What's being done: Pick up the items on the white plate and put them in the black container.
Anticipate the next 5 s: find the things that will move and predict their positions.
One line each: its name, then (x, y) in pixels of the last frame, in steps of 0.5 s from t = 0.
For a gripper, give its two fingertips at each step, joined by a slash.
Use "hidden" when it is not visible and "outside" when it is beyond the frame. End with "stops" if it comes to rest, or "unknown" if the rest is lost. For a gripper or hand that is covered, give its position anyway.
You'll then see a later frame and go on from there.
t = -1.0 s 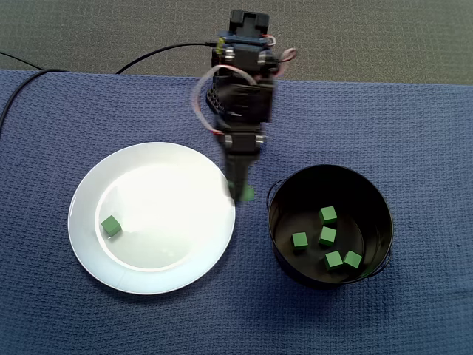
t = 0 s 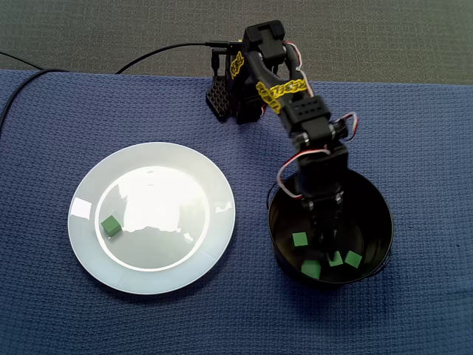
green cube: (311, 270) (311, 254) stops
green cube: (111, 226) (111, 226) (111, 226) (111, 226) (111, 226) (111, 226) (109, 224) (97, 214) (91, 197) (184, 206) (277, 216)
gripper: (315, 234)/(318, 251) (276, 187)/(297, 207) (98, 182)/(100, 222) (76, 207)/(101, 245) (98, 211)/(123, 248) (99, 212)/(117, 245) (98, 215)/(106, 230) (97, 215)/(97, 217) (79, 193)/(78, 195) (307, 184)/(310, 184) (323, 202)/(325, 202)

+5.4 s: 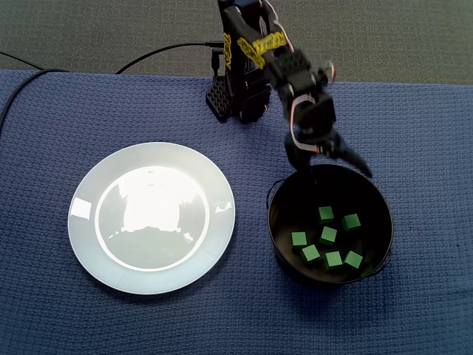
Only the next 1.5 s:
gripper: (320, 197)/(357, 197) (253, 182)/(270, 181) (244, 167)/(244, 167) (243, 157)/(245, 157)

